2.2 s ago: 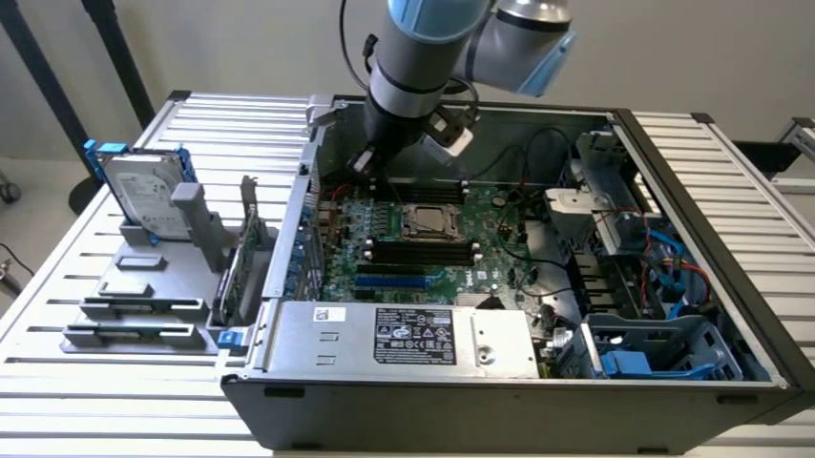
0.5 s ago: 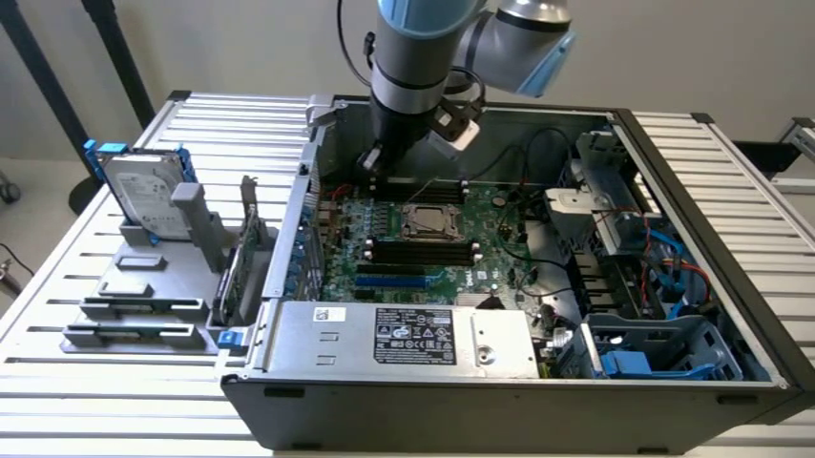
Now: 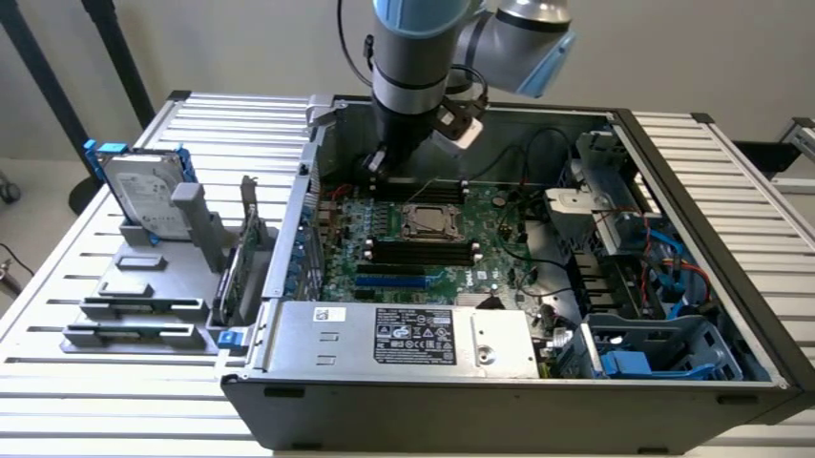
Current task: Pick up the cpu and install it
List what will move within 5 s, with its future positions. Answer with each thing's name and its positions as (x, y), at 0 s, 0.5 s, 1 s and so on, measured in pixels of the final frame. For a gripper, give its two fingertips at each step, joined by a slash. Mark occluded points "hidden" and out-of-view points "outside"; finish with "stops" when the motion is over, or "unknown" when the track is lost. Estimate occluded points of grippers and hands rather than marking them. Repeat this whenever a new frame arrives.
gripper: (396, 172)/(397, 172) (399, 175)/(400, 174) (402, 177)/(403, 177) (405, 180)/(406, 180) (406, 182)/(406, 182) (406, 184)/(407, 184) (407, 187)/(407, 187) (407, 191)/(407, 191) stops

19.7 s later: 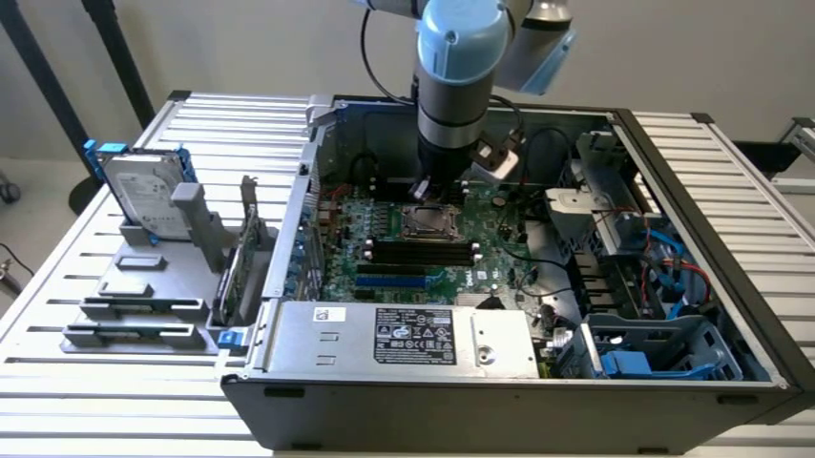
gripper: (440, 199)/(440, 199) (440, 200)/(440, 200) (439, 200)/(439, 200) (438, 198)/(438, 198) (438, 196)/(438, 196) (438, 196)/(439, 196) (438, 198)/(439, 198) (435, 201)/(435, 201) (427, 205)/(428, 204) (419, 208)/(419, 207) (414, 208)/(414, 208)

